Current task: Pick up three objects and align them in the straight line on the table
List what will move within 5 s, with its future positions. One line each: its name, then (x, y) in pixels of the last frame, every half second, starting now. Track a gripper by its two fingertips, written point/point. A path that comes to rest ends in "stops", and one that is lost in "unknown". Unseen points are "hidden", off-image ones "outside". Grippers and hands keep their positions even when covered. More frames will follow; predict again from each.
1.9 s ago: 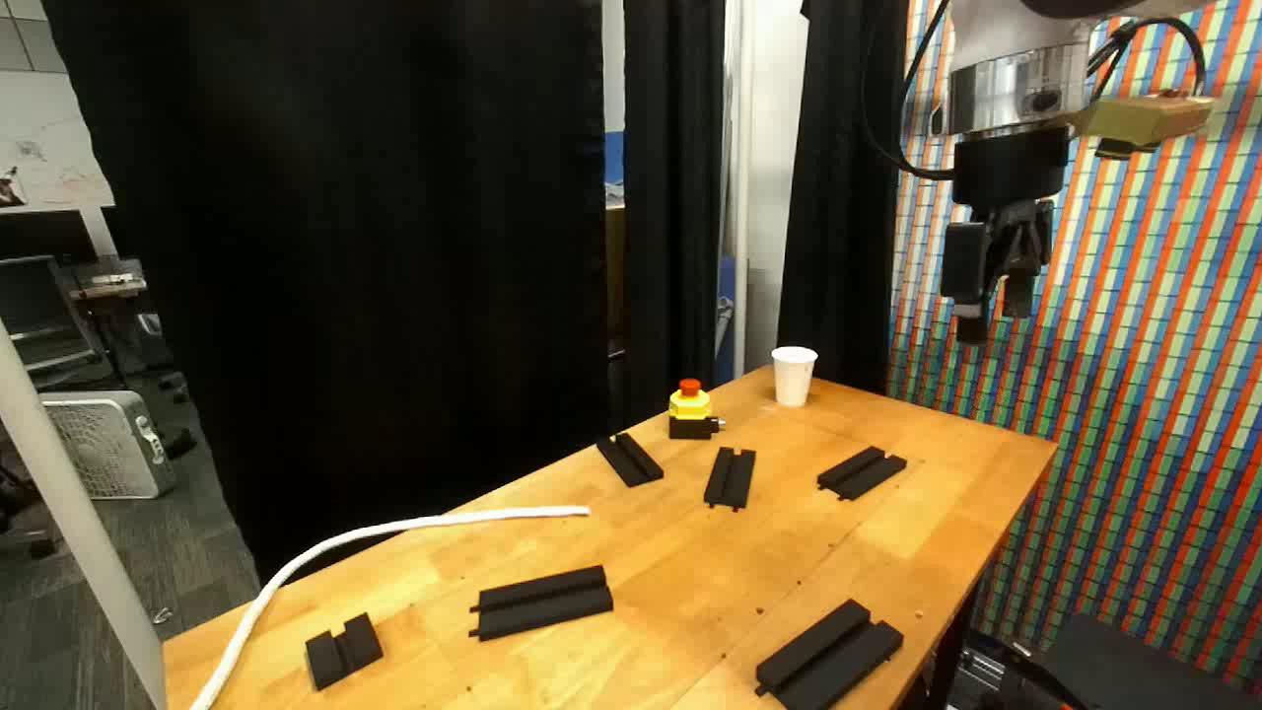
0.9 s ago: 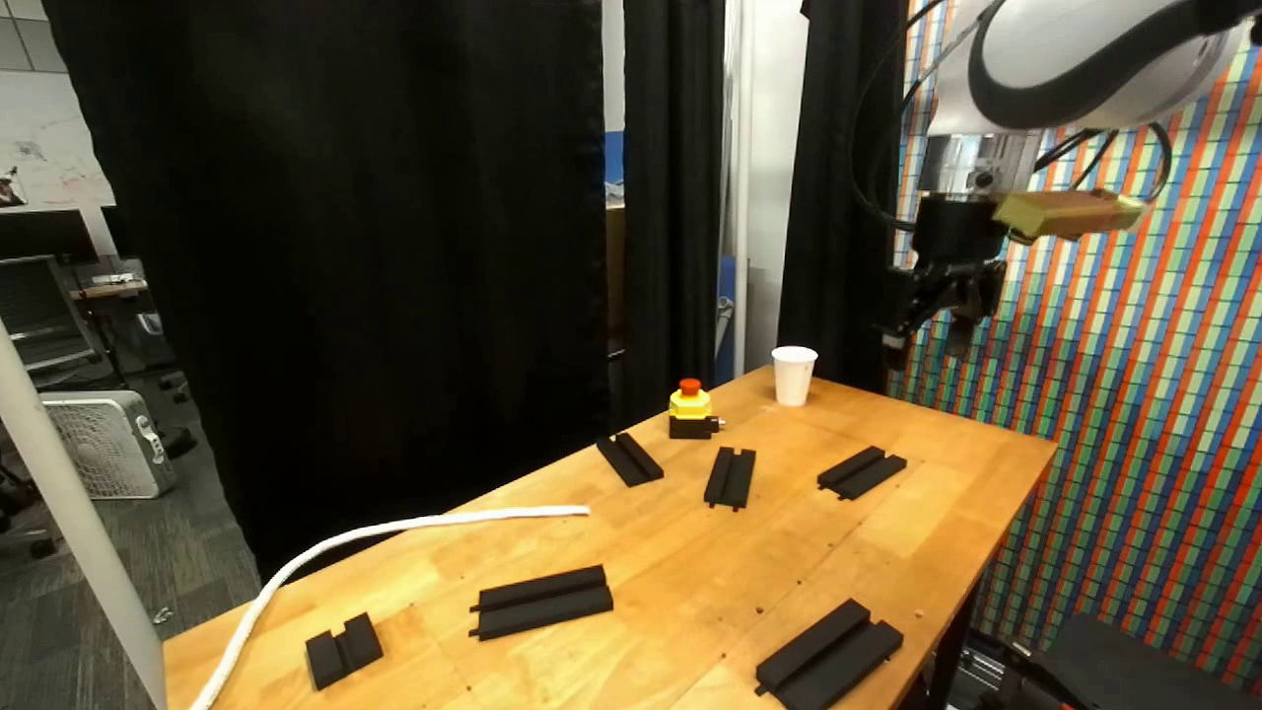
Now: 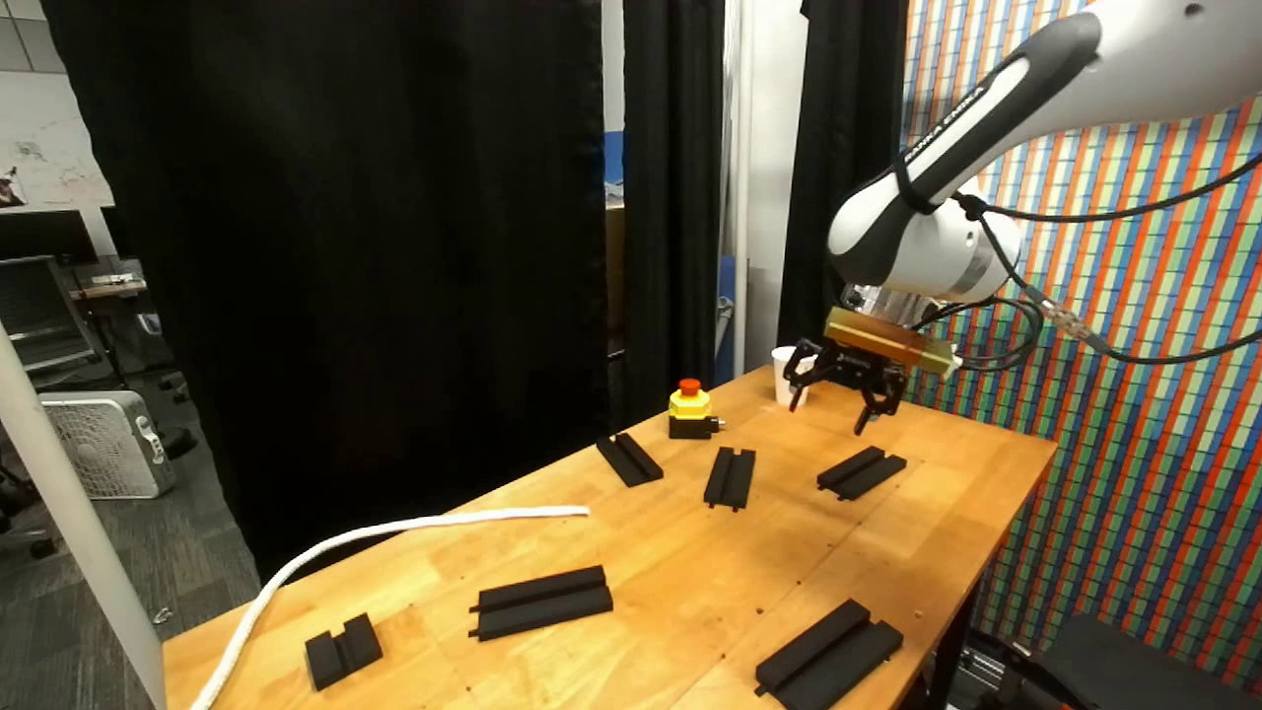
black grooved track piece: (862, 473) (862, 473) (862, 473) (862, 473) (862, 473) (859, 473) (844, 470) (796, 483) (736, 502) (717, 519) (725, 540)
gripper: (859, 431)/(798, 411) (817, 451)/(767, 423) (851, 466)/(805, 436) (878, 477)/(827, 452) (883, 473)/(830, 452) (881, 488)/(829, 469) (865, 485)/(827, 469) (813, 495)/(777, 477) (746, 520)/(712, 498) (731, 537)/(695, 513) (738, 561)/(701, 537)

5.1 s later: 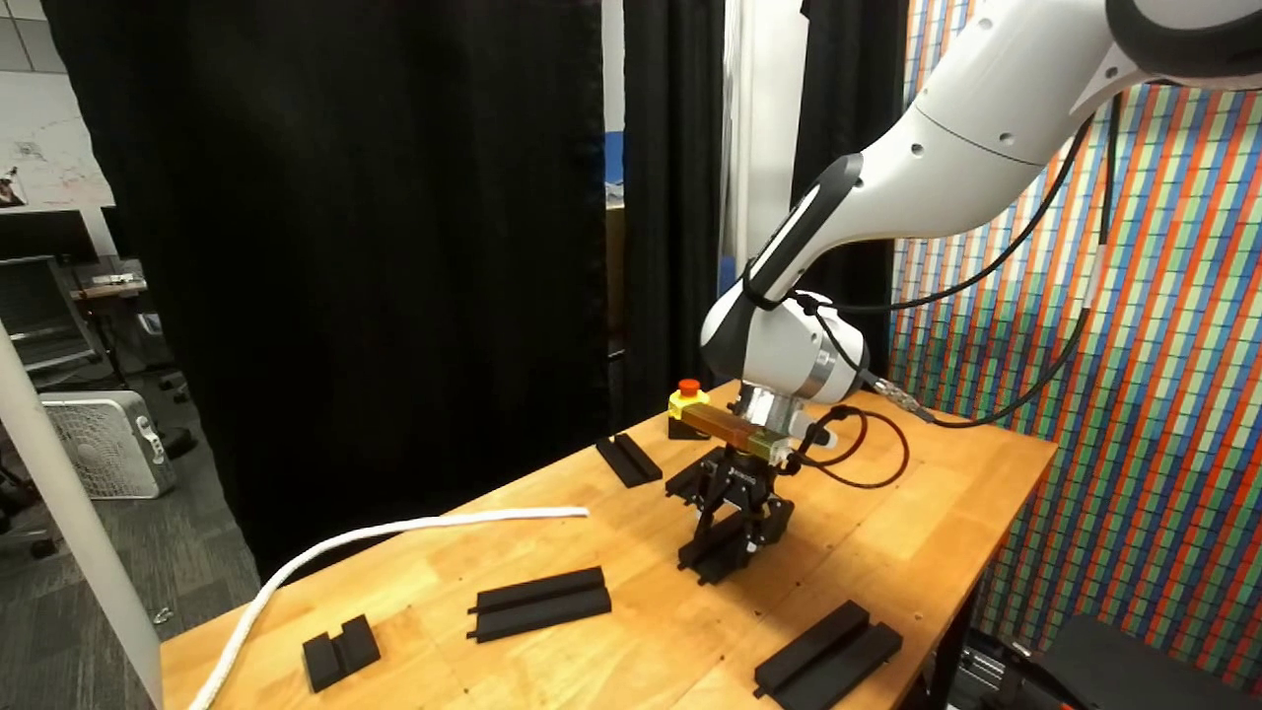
black grooved track piece: (706, 475) (706, 475) (706, 475) (706, 475) (706, 475) (706, 475) (706, 475) (705, 475) (700, 475) (689, 472) (633, 469)
gripper: (742, 566)/(704, 542) (748, 572)/(708, 547) (769, 561)/(712, 536) (762, 457)/(704, 446) (726, 461)/(675, 449) (720, 478)/(672, 466) (727, 473)/(680, 460) (730, 480)/(684, 467) (729, 483)/(690, 470) (717, 481)/(683, 469) (658, 478)/(623, 464)

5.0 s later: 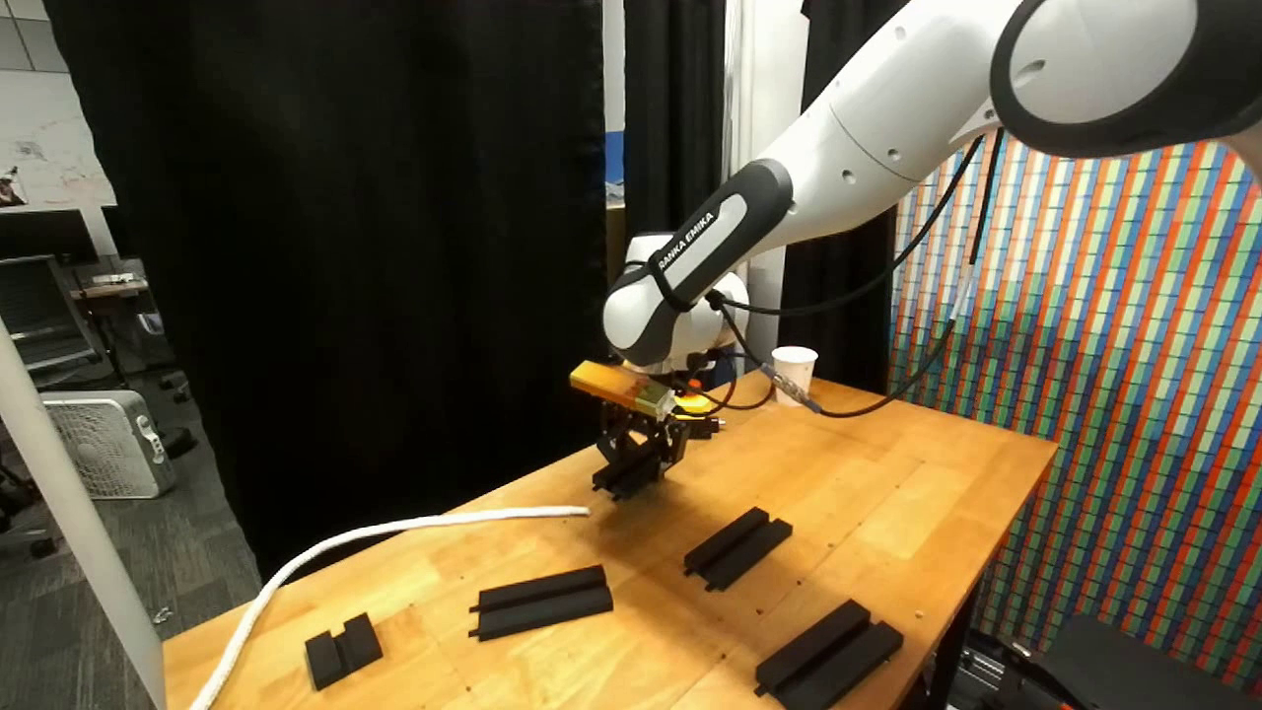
black grooved track piece: (633, 469) (585, 517) (564, 558) (605, 591) (644, 587) (636, 600) (649, 609) (650, 607) (648, 602) (649, 589) (655, 580)
gripper: (658, 478)/(623, 464) (607, 531)/(571, 512) (587, 574)/(553, 550) (623, 608)/(586, 583) (663, 602)/(622, 581) (663, 612)/(620, 592) (680, 615)/(638, 596) (680, 610)/(639, 590) (677, 609)/(636, 587) (678, 595)/(639, 569) (681, 585)/(641, 559)

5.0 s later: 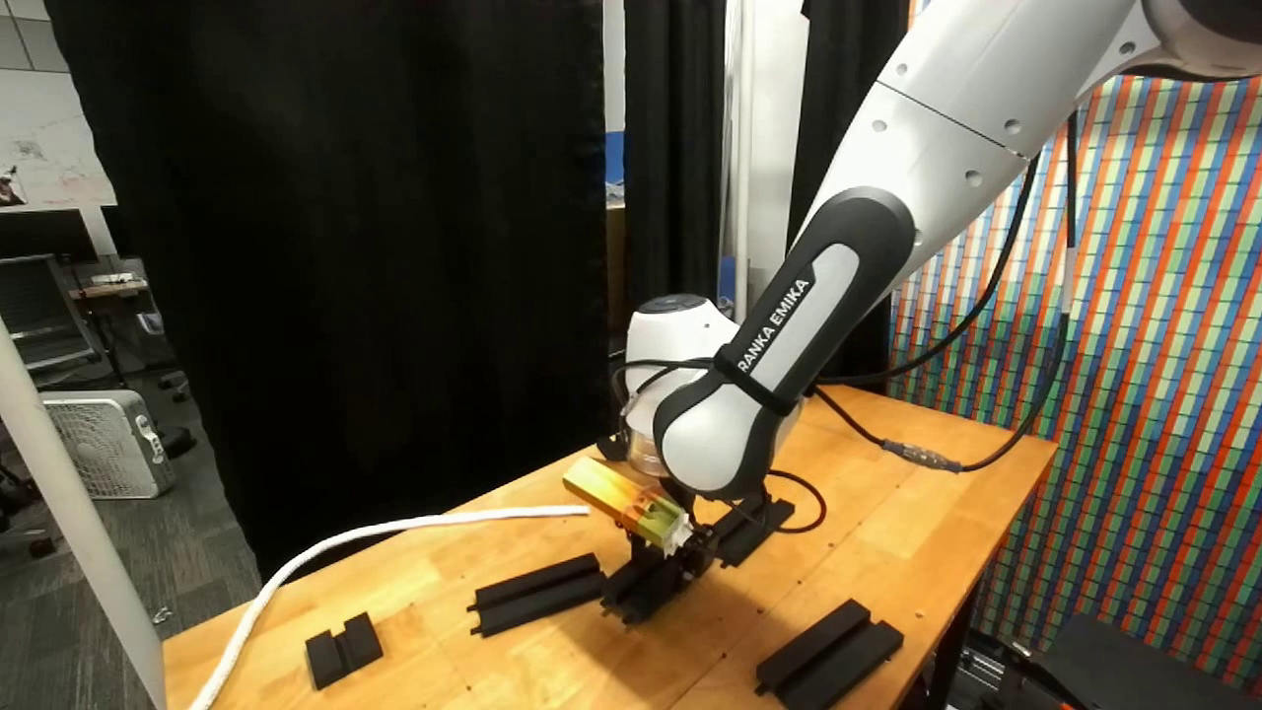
black grooved track piece: (655, 580) (647, 569) (647, 586) (655, 597) (666, 594) (678, 586) (675, 575) (674, 576) (683, 575) (692, 567) (694, 575)
gripper: (681, 585)/(641, 559) (670, 580)/(629, 554) (672, 600)/(631, 572) (682, 610)/(639, 583) (700, 601)/(657, 576) (706, 594)/(663, 572) (708, 579)/(664, 559) (707, 584)/(662, 562) (716, 584)/(672, 563) stops

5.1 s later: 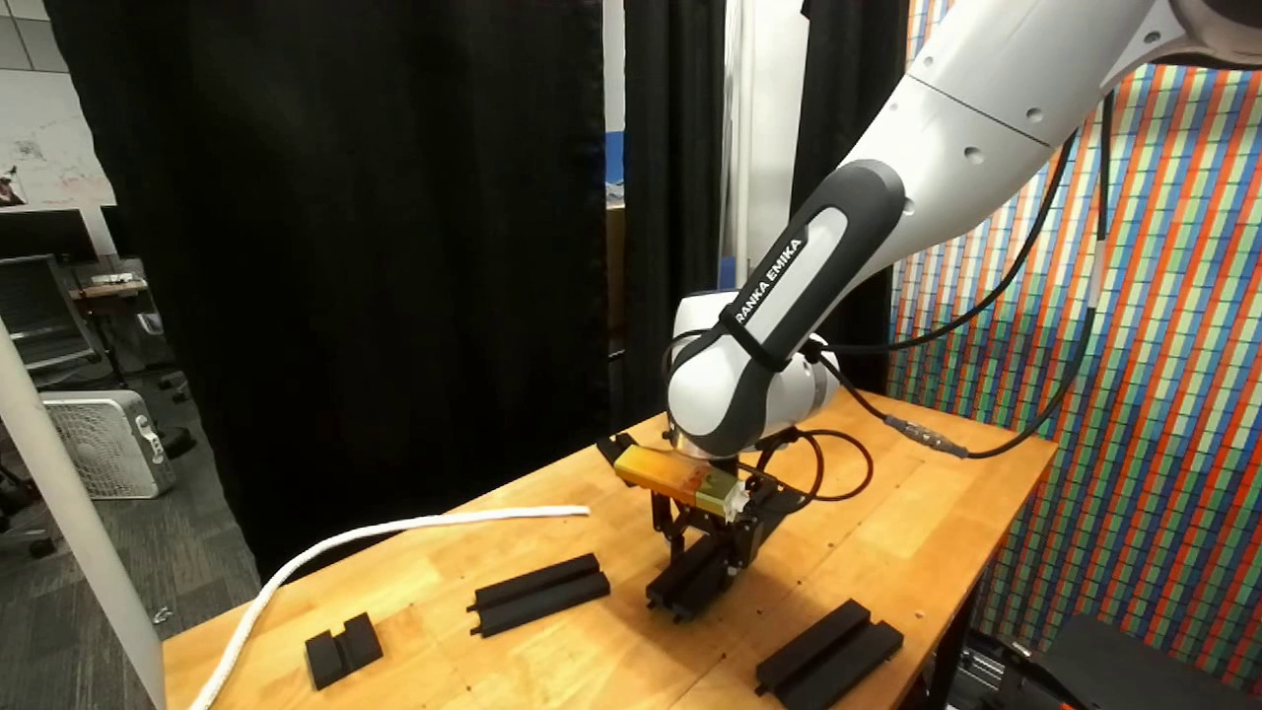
gripper: (725, 585)/(681, 565) (725, 588)/(681, 569) (722, 584)/(677, 565) (718, 581)/(674, 560) (720, 573)/(664, 544) (705, 525)/(650, 497) (647, 473)/(590, 447) (588, 497)/(537, 467) (532, 565)/(491, 528) (505, 621)/(474, 574) (542, 601)/(509, 561)

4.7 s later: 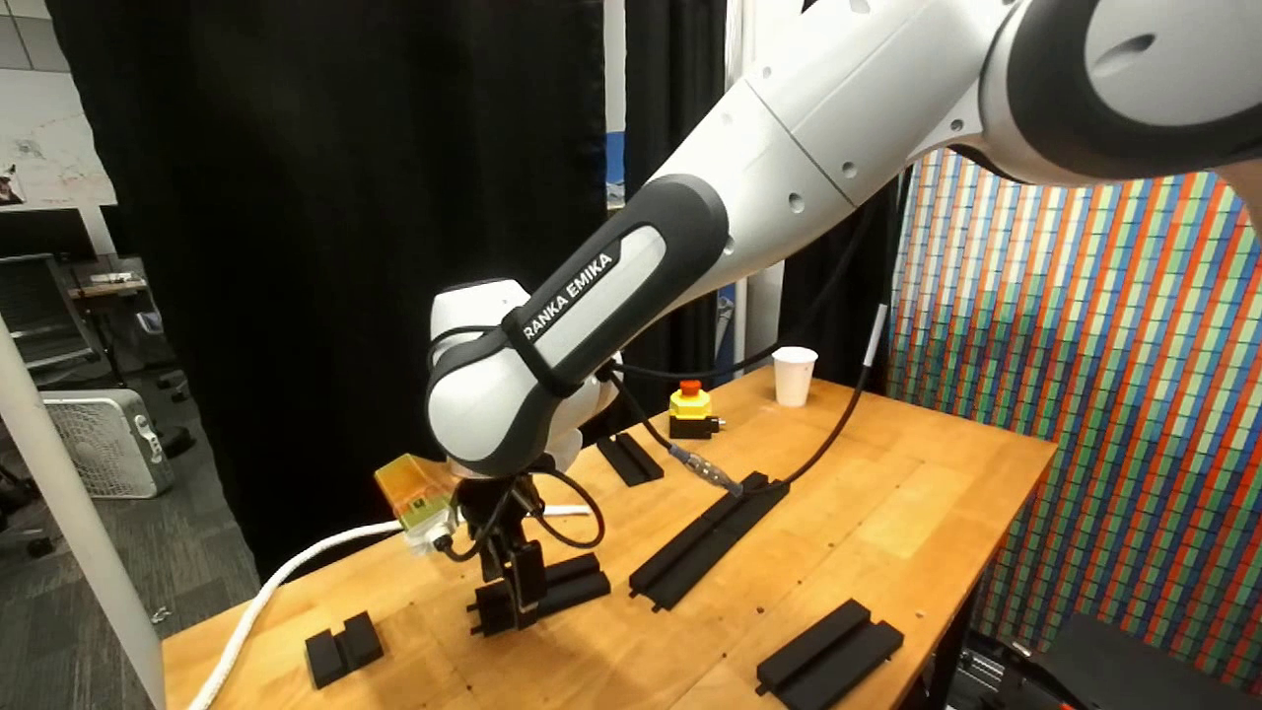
black grooved track piece: (540, 594) (540, 594) (540, 594) (540, 594) (539, 594) (536, 594) (534, 594) (519, 605) (518, 628) (528, 646) (551, 640)
gripper: (527, 621)/(494, 578) (545, 595)/(513, 557) (524, 605)/(500, 560) (521, 614)/(501, 568) (531, 630)/(510, 582) (533, 626)/(517, 588) (532, 619)/(514, 584) (511, 633)/(487, 597) (511, 657)/(483, 619) (533, 676)/(500, 638) (560, 666)/(523, 629)

